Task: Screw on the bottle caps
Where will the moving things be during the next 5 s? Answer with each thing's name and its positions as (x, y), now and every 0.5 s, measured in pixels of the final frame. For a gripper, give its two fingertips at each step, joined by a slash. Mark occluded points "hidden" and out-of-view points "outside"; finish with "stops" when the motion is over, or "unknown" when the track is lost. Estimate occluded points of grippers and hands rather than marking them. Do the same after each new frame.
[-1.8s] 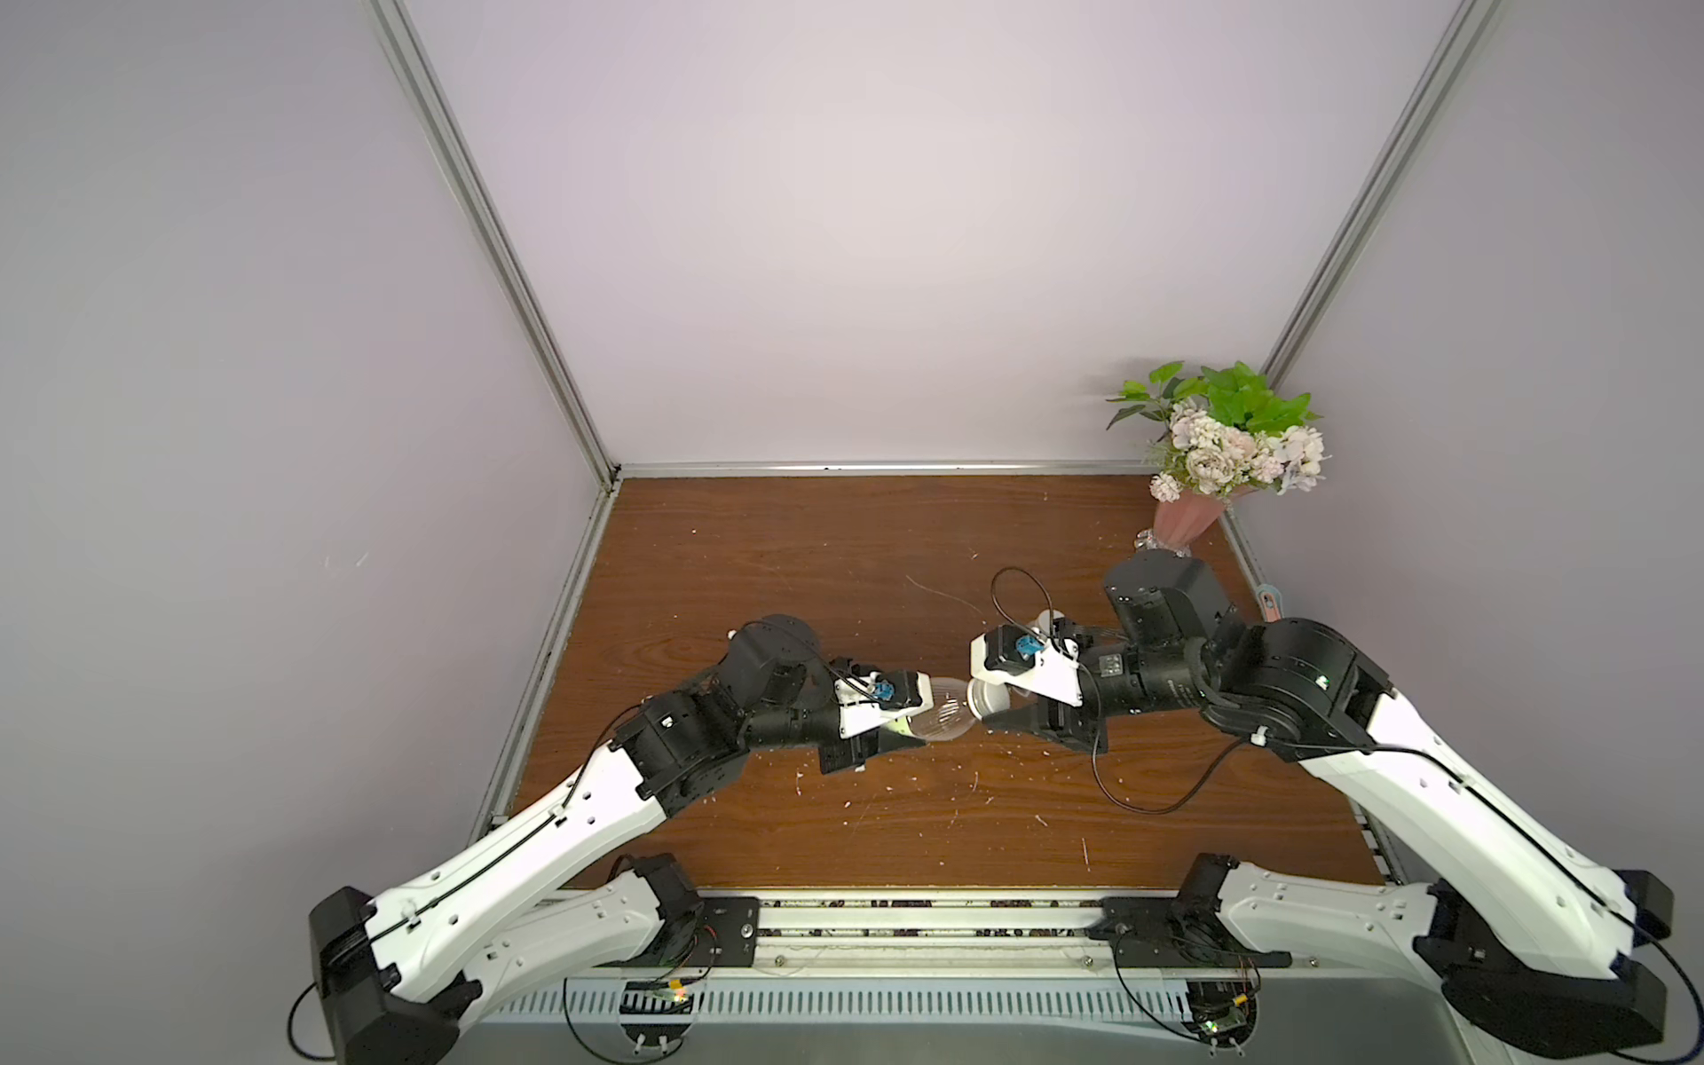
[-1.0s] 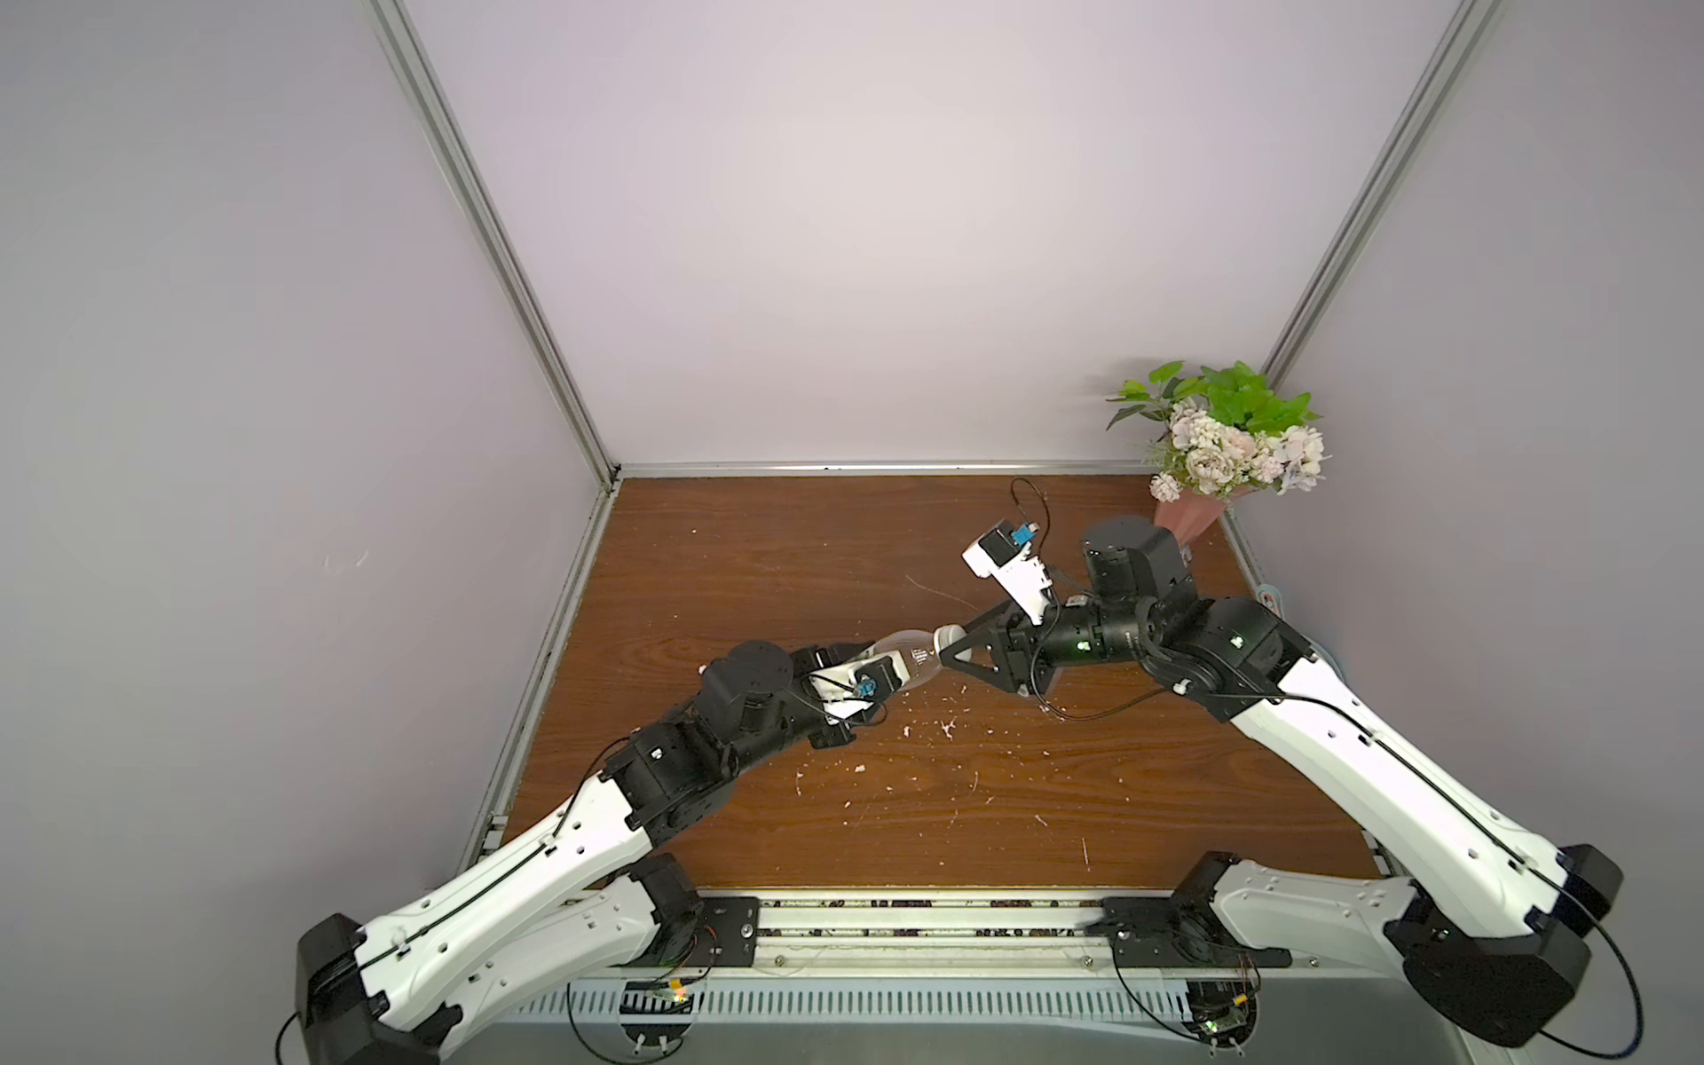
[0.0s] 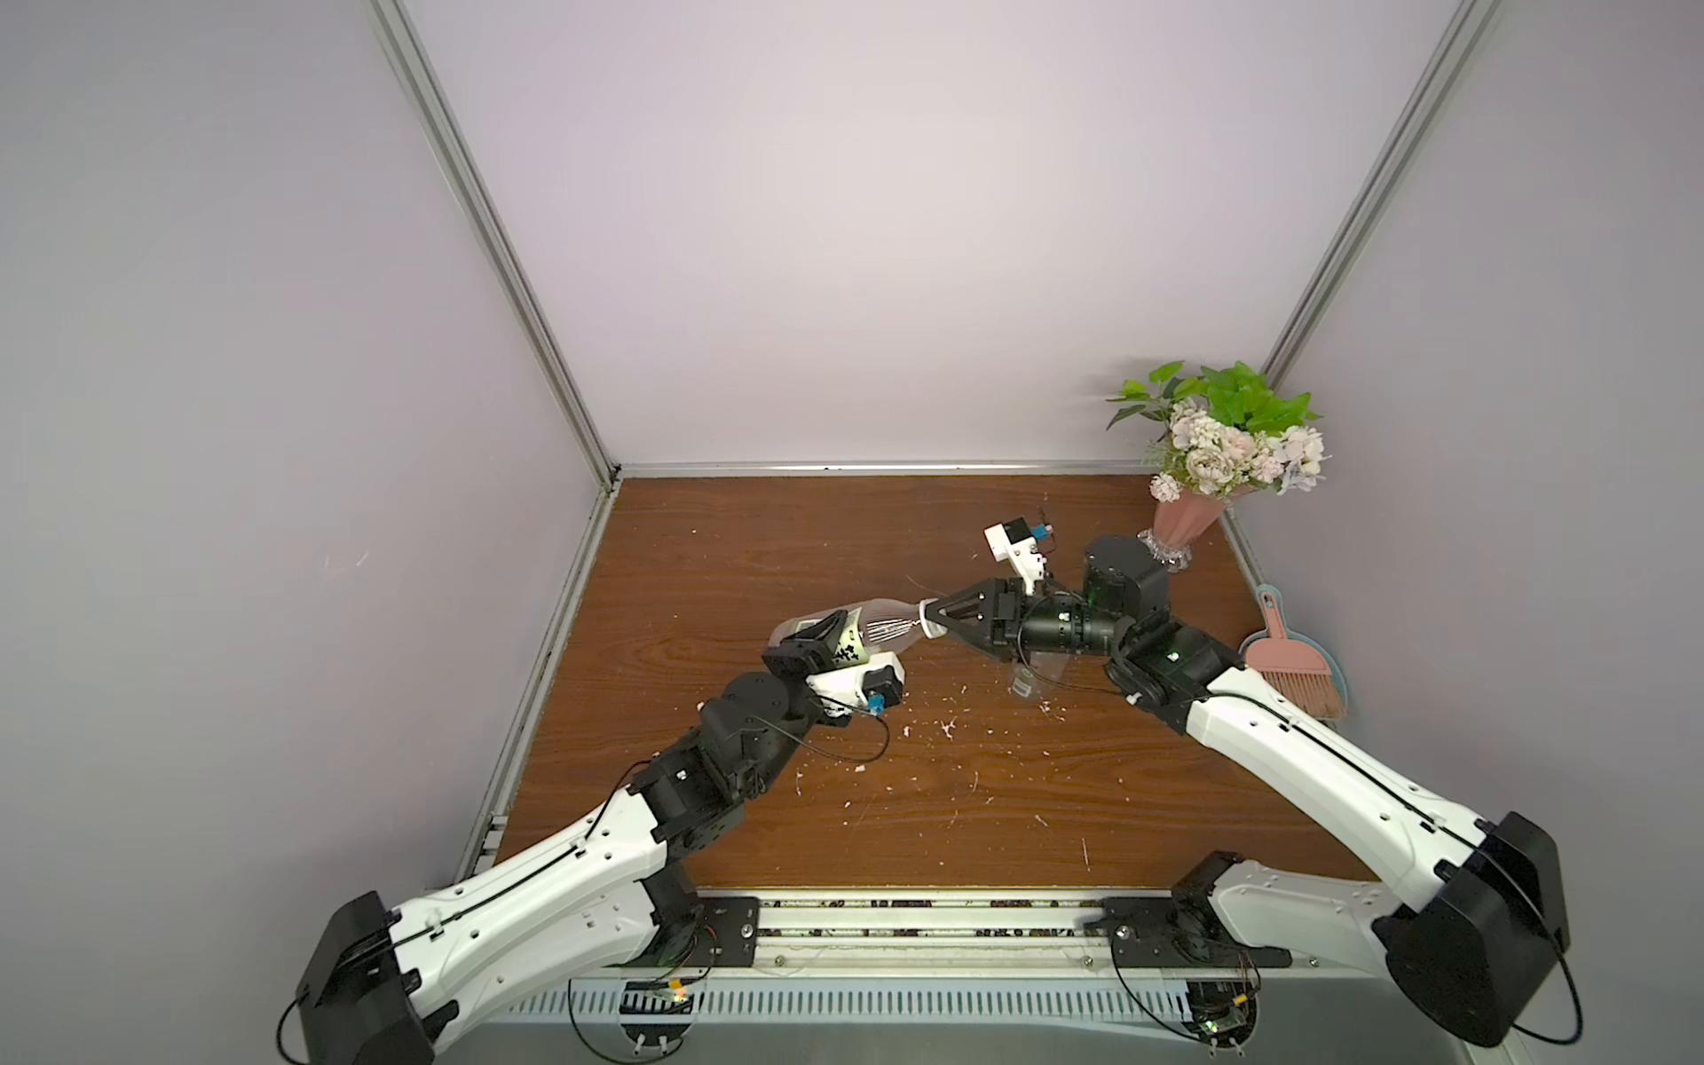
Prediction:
clear bottle with green label: (852, 634) (867, 641) (891, 667) (923, 709) (929, 721) (928, 720) (927, 719) (908, 695) (891, 666) (881, 642) (881, 620)
white bottle cap: (932, 618) (945, 631) (963, 658) (992, 697) (998, 713) (996, 711) (994, 709) (975, 679) (959, 651) (953, 634) (932, 586)
robot's left gripper: (850, 616)/(864, 641) (849, 613)/(864, 637) (881, 646)/(893, 675) (912, 696)/(919, 731) (920, 708)/(925, 744) (919, 709)/(925, 744) (918, 709)/(923, 745) (898, 687)/(907, 722) (876, 636)/(891, 665) (869, 622)/(886, 649) (869, 602)/(895, 629)
robot's right gripper: (931, 607)/(938, 619) (934, 600)/(940, 613) (972, 553)/(985, 557) (1021, 678)/(1029, 621) (997, 740)/(996, 678) (999, 732)/(1000, 685) (997, 726)/(998, 691) (970, 704)/(978, 678) (947, 625)/(954, 619) (957, 590)/(963, 588) (1003, 604)/(1026, 567)

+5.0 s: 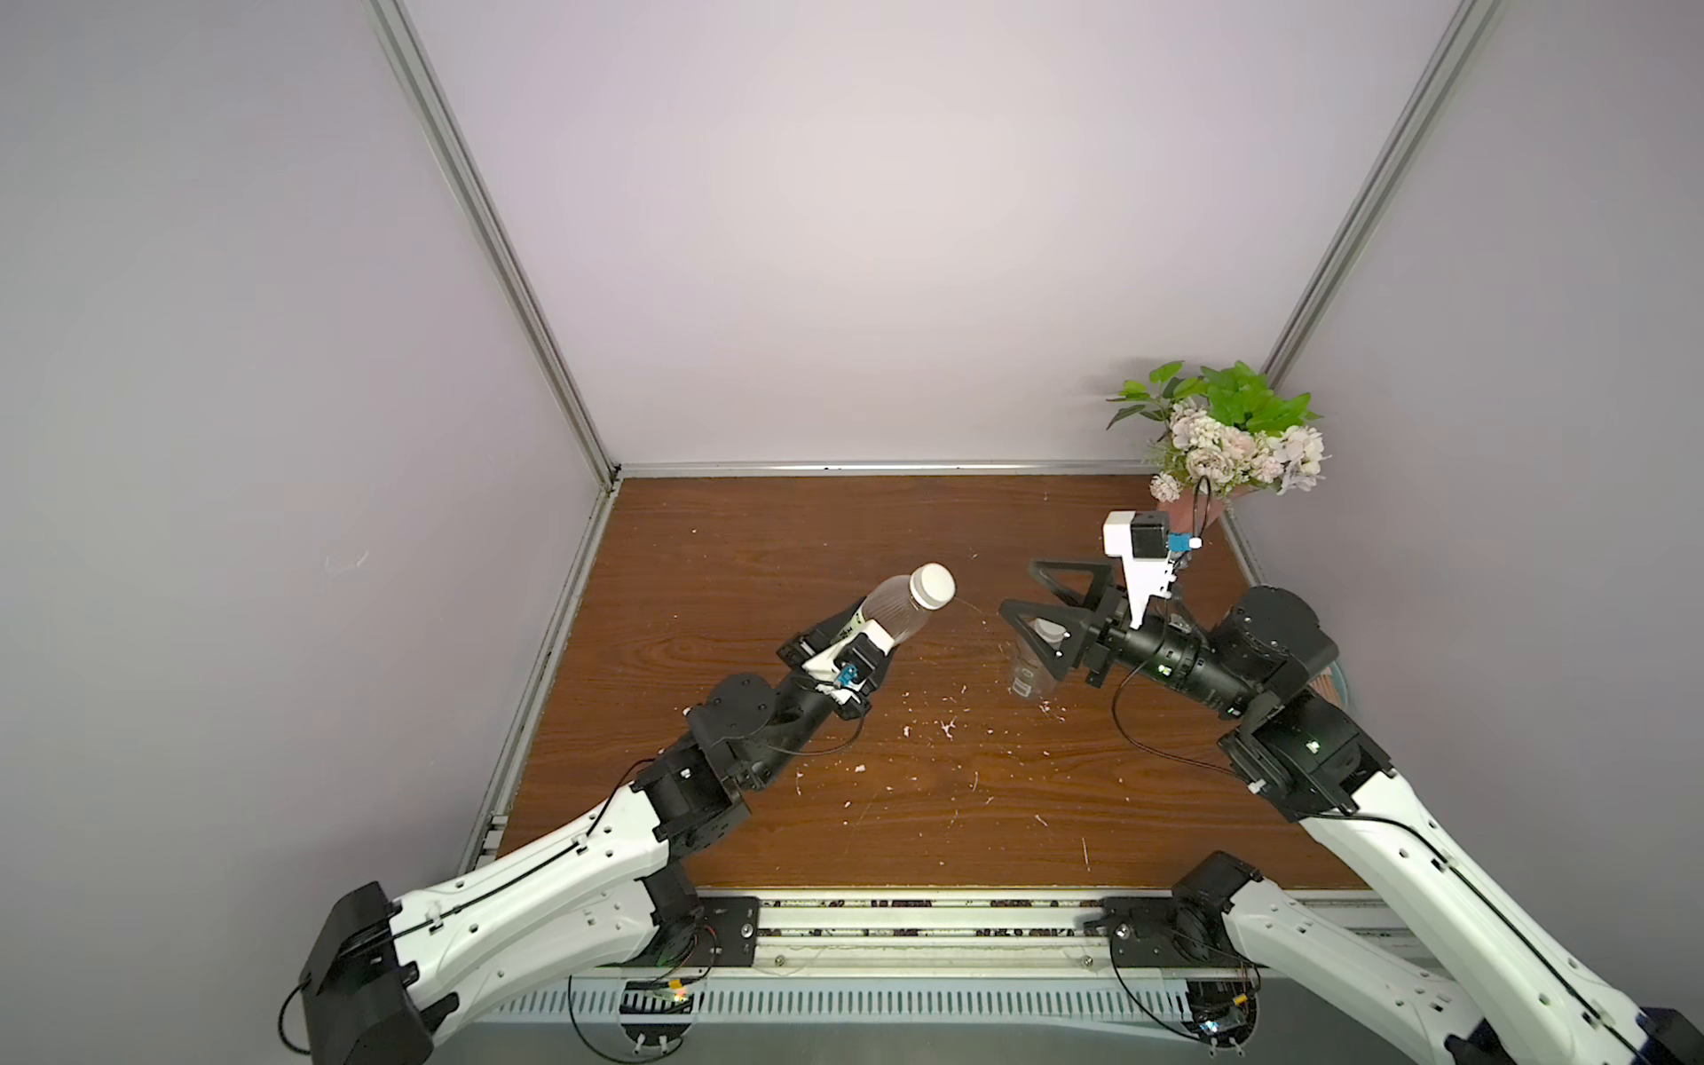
clear bottle with green label: (881, 620) (903, 610) (912, 623) (911, 631) (903, 635) (905, 650) stops
robot's left gripper: (869, 602)/(895, 629) (890, 602)/(918, 629) (907, 619)/(933, 648) (902, 628)/(927, 657) (882, 612)/(934, 668) (784, 592)/(858, 630) (715, 600)/(799, 611) stops
robot's right gripper: (1003, 604)/(1026, 567) (964, 625)/(997, 572) (924, 620)/(957, 571) (916, 601)/(935, 573) (911, 596)/(927, 572) (904, 602)/(922, 582) (901, 630)/(920, 612) (896, 623)/(916, 607) (900, 620)/(920, 605) (895, 624)/(929, 599) (891, 624)/(944, 585)

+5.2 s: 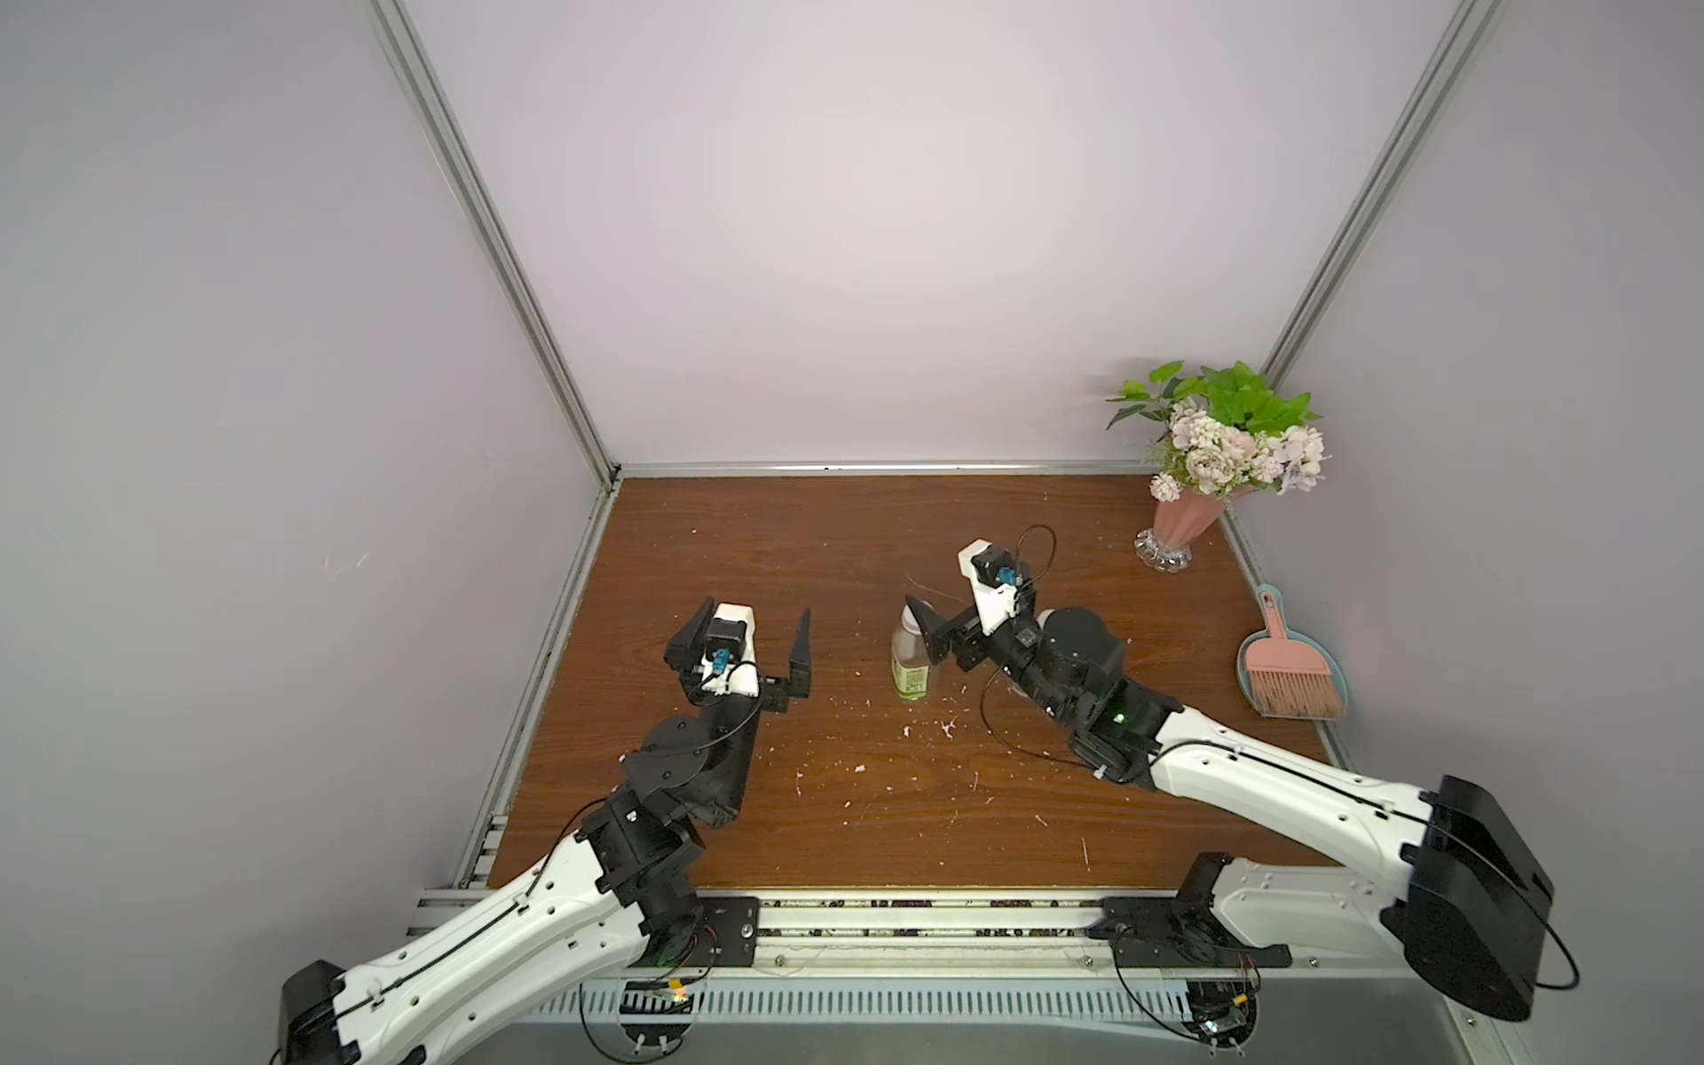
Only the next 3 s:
robot's left gripper: (718, 600)/(801, 610) (654, 603)/(728, 586) (658, 627)/(725, 610) stops
robot's right gripper: (912, 596)/(971, 557) (1085, 563)/(1160, 555) (1140, 629)/(1209, 639) (1116, 626)/(1180, 630) stops

